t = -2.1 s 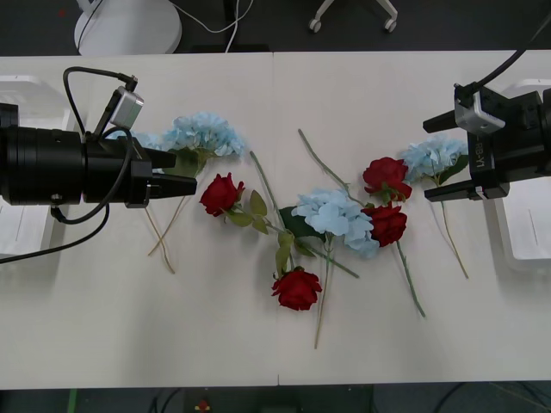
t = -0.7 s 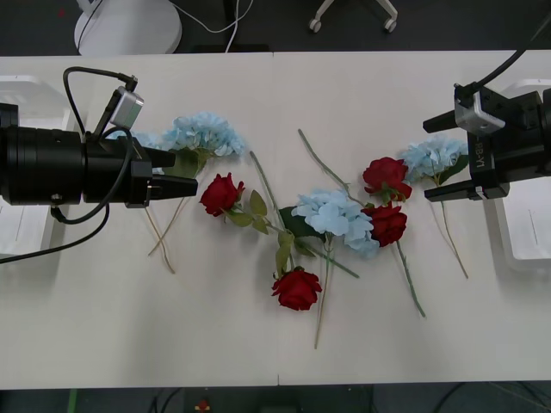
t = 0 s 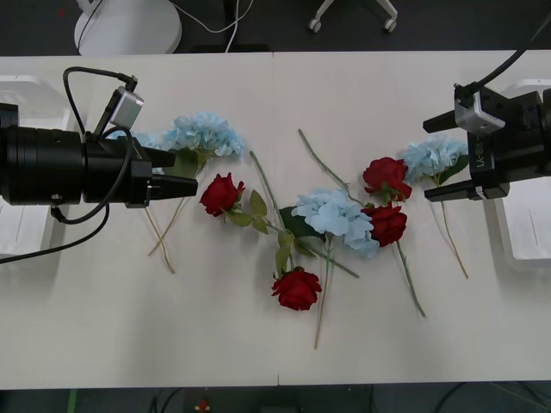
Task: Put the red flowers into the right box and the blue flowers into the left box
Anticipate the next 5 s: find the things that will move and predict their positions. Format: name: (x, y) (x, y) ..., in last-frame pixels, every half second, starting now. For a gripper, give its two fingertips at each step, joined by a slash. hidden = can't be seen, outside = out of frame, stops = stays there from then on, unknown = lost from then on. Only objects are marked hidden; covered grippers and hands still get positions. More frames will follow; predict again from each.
blue hydrangea: (132, 162) (132, 162) (132, 162) (132, 162) (132, 162) (132, 162) (132, 162) (111, 138) hidden hidden hidden
blue hydrangea: (437, 168) (437, 168) (437, 168) (437, 168) (437, 168) (437, 168) (437, 168) (433, 168) (424, 137) (355, 90) (248, 47)
robot's left gripper: (194, 185)/(175, 160) (194, 186)/(175, 161) (174, 180)/(153, 164) (103, 167)/(60, 178) (129, 184)/(84, 201) (145, 177)/(102, 193) (146, 192)/(127, 197) (132, 182)/(131, 182) (20, 123)/(19, 123) outside outside
robot's right gripper: (426, 190)/(424, 131) (421, 207)/(419, 150) (425, 166)/(451, 142) (426, 190)/(466, 176) (411, 200)/(451, 194) (410, 205)/(449, 196) (413, 205)/(450, 197) (428, 204)/(437, 202) (429, 193)/(429, 193) (390, 88)/(390, 88) (268, 72)/(269, 72)

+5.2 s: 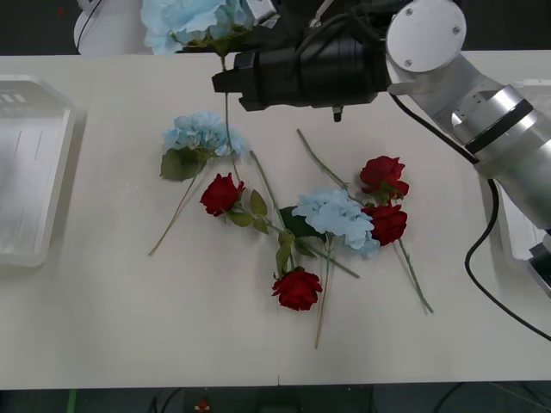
blue hydrangea: (205, 30) (110, 12) (62, 14) (62, 14) (55, 14) (49, 14) (33, 13) (24, 45) hidden hidden hidden
robot's left gripper: outside outside (15, 158)/(3, 176) (41, 188)/(43, 179) (103, 154)/(93, 144) (114, 151)/(113, 151) (101, 144)/(101, 144) (60, 140)/(60, 140) outside outside outside
robot's right gripper: (212, 81)/(212, 81) (116, 62)/(117, 62) (64, 71)/(64, 71) (63, 71)/(64, 71) (58, 79)/(59, 79) (57, 81)/(58, 81) (38, 82)/(76, 79) (108, 107)/(153, 102) (268, 156)/(302, 146) (360, 174)/(399, 154) (391, 192)/(430, 169)

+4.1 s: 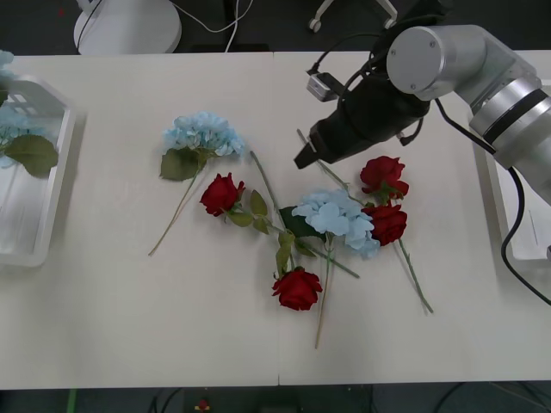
blue hydrangea: (196, 153) (196, 153) (196, 153) (196, 153) (196, 153) (196, 153) (196, 153) (192, 149) (123, 98) hidden hidden
red rose: (389, 194) (389, 195) (389, 196) (387, 196) (389, 195) (389, 195) (387, 200) (393, 201) (400, 195) (407, 159) (511, 73)
robot's left gripper: outside outside outside outside (138, 169)/(98, 160) (198, 175)/(161, 166) (206, 185)/(184, 176) (192, 176)/(191, 176) (148, 127)/(147, 127) outside outside
robot's right gripper: (296, 162)/(331, 149) (370, 175)/(409, 154) (393, 198)/(431, 175) (393, 207)/(432, 187) (390, 202)/(430, 186) (393, 206)/(433, 189) (380, 213)/(419, 196) (389, 216)/(419, 203) (405, 208)/(405, 208) (408, 172)/(408, 172) (524, 86)/(524, 85)

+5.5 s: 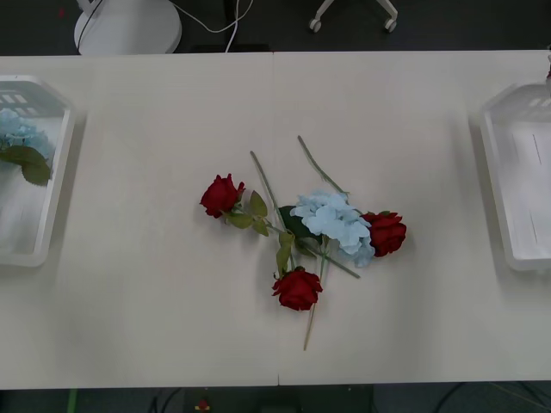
red rose with light leaves: (243, 210) (243, 210) (243, 210) (243, 210) (243, 210) (243, 206) (242, 197) (241, 189) (238, 163) (232, 125) (226, 88)
red rose with dark leaves: (291, 267) (291, 267) (291, 267) (291, 267) (291, 267) (290, 266) (289, 264) (287, 262) (275, 259) (255, 255) (235, 252)
robot's left gripper: outside outside outside (123, 168)/(90, 211) (208, 190)/(172, 223) (258, 198)/(223, 226) (261, 194)/(235, 213) (244, 200)/(244, 200) (218, 142)/(217, 142) (233, 118)/(233, 118) (233, 89)/(232, 90)
robot's right gripper: outside outside outside (462, 109)/(497, 105) (384, 115)/(415, 143) (340, 119)/(343, 168) (361, 141)/(346, 183) (387, 155)/(371, 194) (372, 172)/(357, 211) (369, 185)/(355, 224) (369, 202)/(365, 213)

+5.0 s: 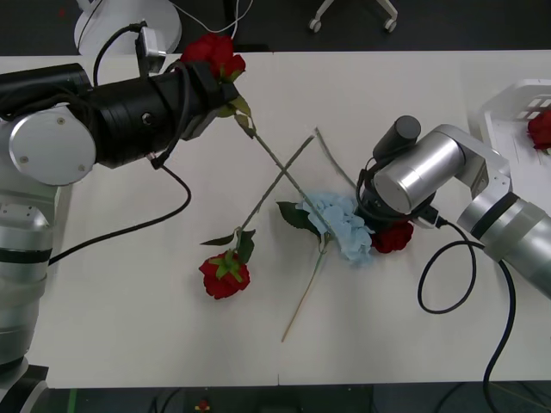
red rose: (381, 221) (403, 204) (486, 155) (544, 133) hidden hidden hidden hidden hidden hidden hidden
red rose with light leaves: (226, 88) (200, 94) (167, 70) (186, 57) (201, 91) (217, 116) (235, 104) (253, 93) (268, 83) stops
red rose with dark leaves: (235, 252) (226, 251) (212, 245) (212, 228) (206, 226) (201, 225) stops
robot's left gripper: (233, 89)/(232, 90) (211, 108)/(211, 108) (168, 68)/(168, 68) (195, 50)/(195, 50) (223, 103)/(223, 103) (218, 118)/(218, 119) (253, 84)/(253, 84) (278, 90)/(278, 90) stops
robot's right gripper: (369, 202)/(365, 213) (369, 206)/(369, 206) (453, 147)/(454, 148) outside outside outside (528, 147)/outside (429, 167)/(458, 156) (389, 223)/(409, 202) (346, 248)/(366, 224) (321, 247)/(332, 236)

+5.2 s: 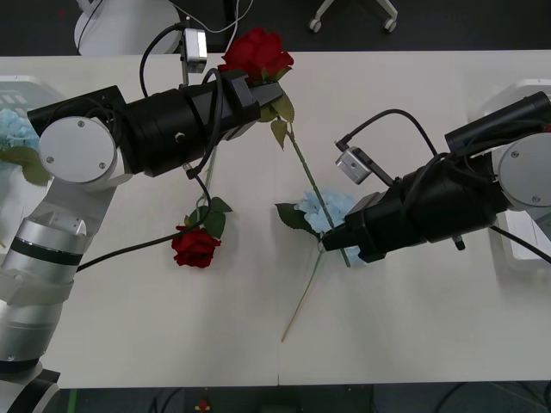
red rose with light leaves: (267, 82) (271, 87) (345, 86) (504, 90) hidden hidden hidden hidden hidden hidden hidden
red rose with dark leaves: (201, 225) (201, 225) (201, 225) (201, 225) (201, 225) (201, 225) (201, 225) (208, 225) (221, 219) (212, 168) (211, 177)
robot's left gripper: (278, 88)/(278, 88) (283, 83)/(272, 94) (222, 100)/(206, 123) (177, 147)/(148, 159) (191, 197)/(153, 192) (199, 200)/(166, 192) (217, 205)/(185, 197) (205, 214)/(197, 212) (222, 203)/(222, 204) (196, 162)/(196, 162) (190, 186)/(190, 187)
robot's right gripper: (324, 242)/(327, 239) (328, 239)/(328, 239) (373, 214)/(373, 214) outside outside outside outside (528, 141)/outside (409, 192)/(453, 218) (348, 225)/(393, 250) (320, 247)/(364, 272)

